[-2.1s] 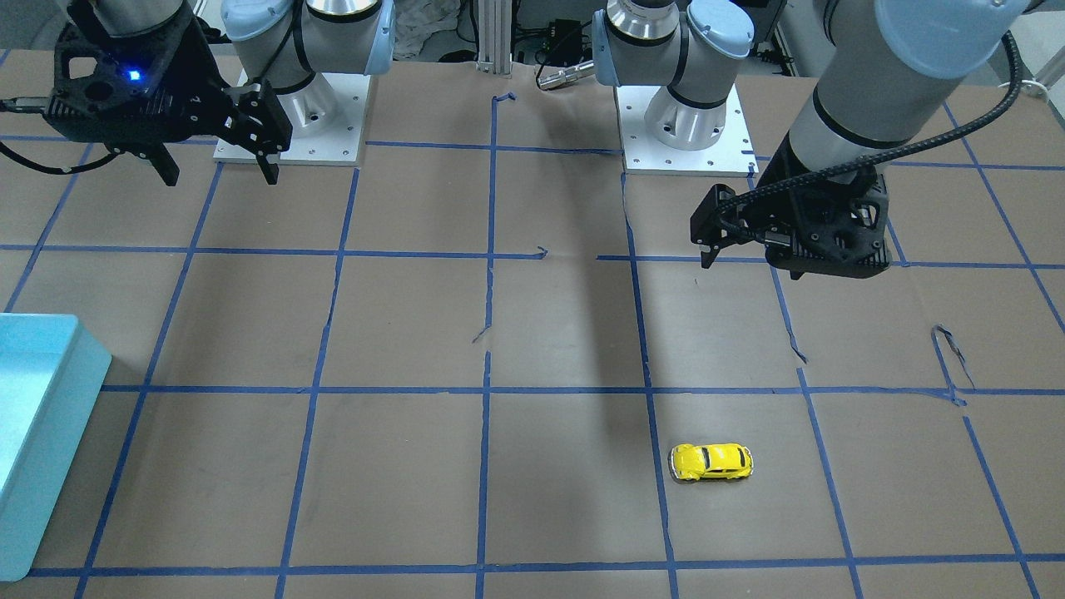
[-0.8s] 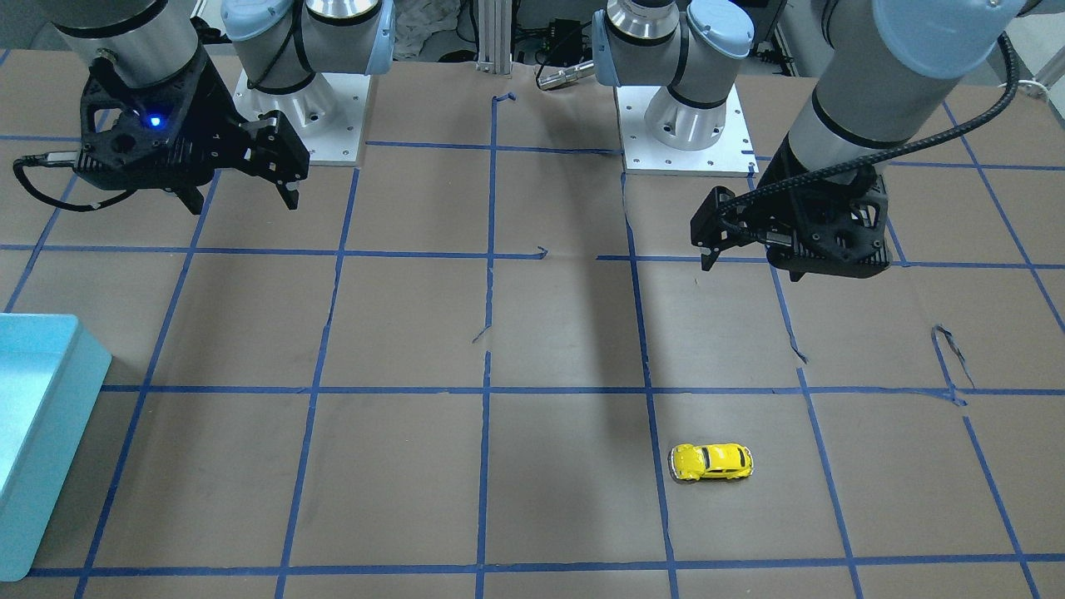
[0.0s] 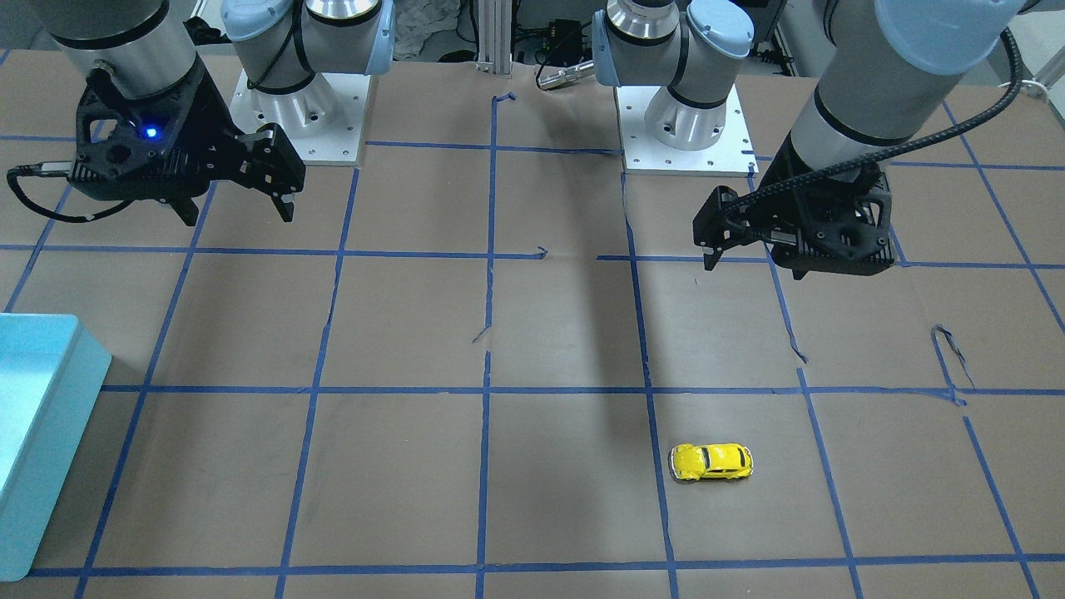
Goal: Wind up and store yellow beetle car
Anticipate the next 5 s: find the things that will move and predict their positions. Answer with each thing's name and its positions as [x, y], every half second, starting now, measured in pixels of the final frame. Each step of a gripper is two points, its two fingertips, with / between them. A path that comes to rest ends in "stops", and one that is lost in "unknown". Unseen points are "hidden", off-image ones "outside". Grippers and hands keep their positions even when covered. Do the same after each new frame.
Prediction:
yellow beetle toy car: [711, 461] [711, 461] [711, 461] [711, 461] [711, 461] [711, 461] [711, 461] [711, 461] [711, 461] [706, 461] [676, 458]
robot's left gripper: [790, 272]/[710, 265] [794, 278]/[713, 271] [791, 286]/[712, 282] [789, 294]/[723, 320] [756, 333]/[729, 386] [733, 366]/[731, 428] [728, 409]/[737, 472] [718, 422]/[727, 483] [713, 424]/[722, 484] [721, 433]/[729, 478] [705, 446]/[711, 477]
robot's right gripper: [287, 216]/[199, 219] [285, 219]/[197, 223] [269, 221]/[180, 223] stops

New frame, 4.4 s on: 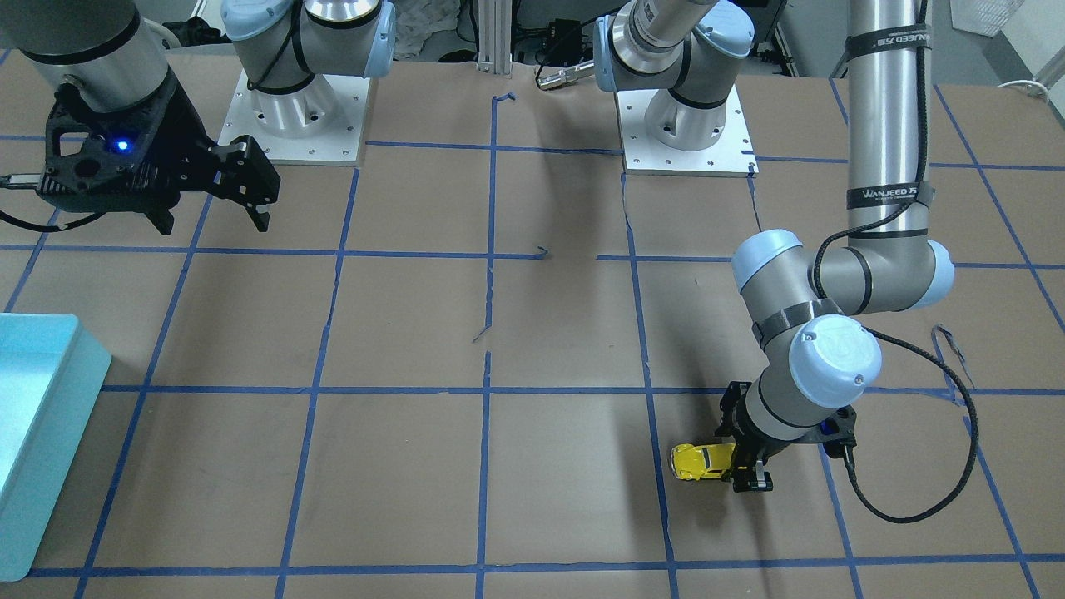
yellow beetle toy car: [711, 461] [680, 459] [650, 456] [636, 452] [627, 448] [626, 449] [646, 453] [665, 457] [693, 460] [730, 461] [709, 462]
robot's left gripper: [721, 430]/[729, 480] [708, 445]/[714, 476] [667, 445]/[672, 476] [639, 427]/[641, 457] [635, 426]/[636, 455] [632, 434]/[634, 464] [634, 438]/[636, 468] [670, 444]/[673, 474] [706, 445]/[710, 475] [736, 445]/[741, 475] [774, 444]/[780, 474]

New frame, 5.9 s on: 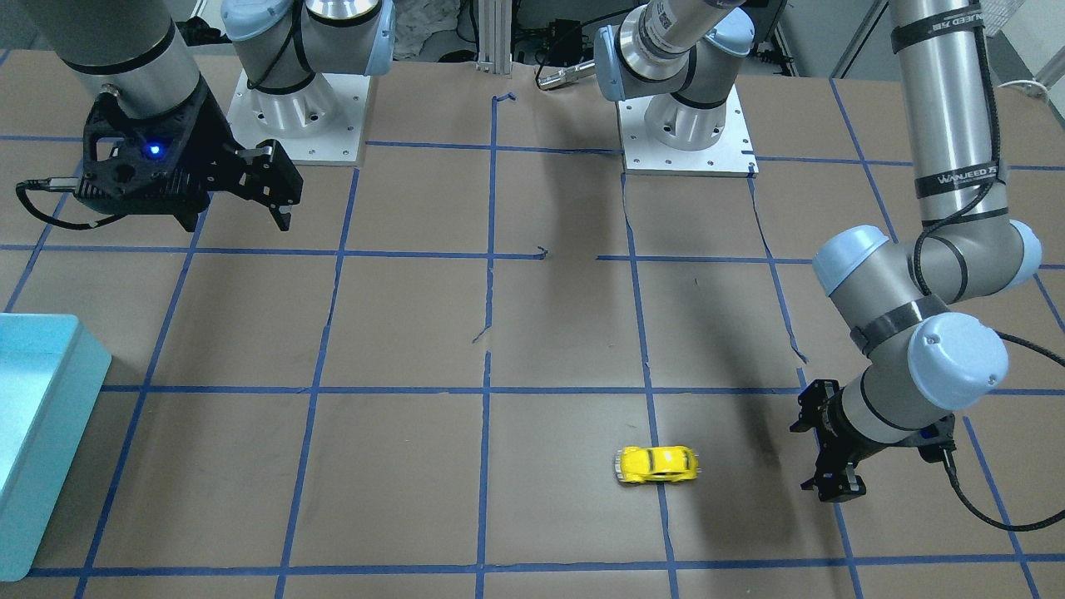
yellow beetle toy car: [656, 464] [332, 477] [122, 487] [130, 489] [136, 491] [136, 491] [136, 491] [136, 491] [136, 491] [113, 472] [89, 454]
robot's left gripper: [796, 431]/[807, 484] [845, 424]/[836, 477] [895, 407]/[852, 451] [885, 358]/[822, 386] [850, 318]/[778, 337] [800, 297]/[719, 298] [784, 268]/[703, 263] [786, 243]/[707, 238] stops
robot's right gripper: [283, 225]/[198, 225] [285, 231]/[199, 231] [285, 232]/[200, 232] [271, 240]/[185, 244] [190, 275]/[105, 311] [151, 387]/[81, 447] [152, 436]/[101, 502] [156, 447]/[112, 512] [147, 450]/[108, 514] [146, 464]/[121, 505] [132, 459]/[110, 487]

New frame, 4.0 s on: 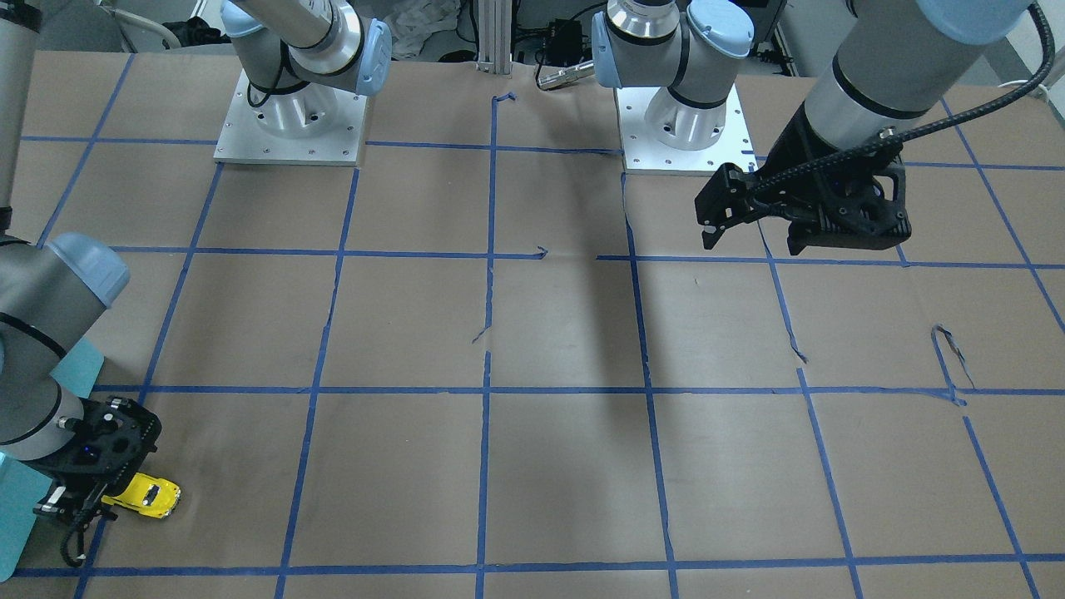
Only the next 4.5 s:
yellow beetle toy car: [136, 491] [112, 472] [88, 454] [64, 435] hidden hidden hidden [2, 428] stops
robot's right gripper: [147, 450]/[108, 514] [146, 464]/[121, 505] [132, 458]/[110, 487] [81, 420]/[46, 442] outside outside outside outside outside [200, 297]/[117, 300]

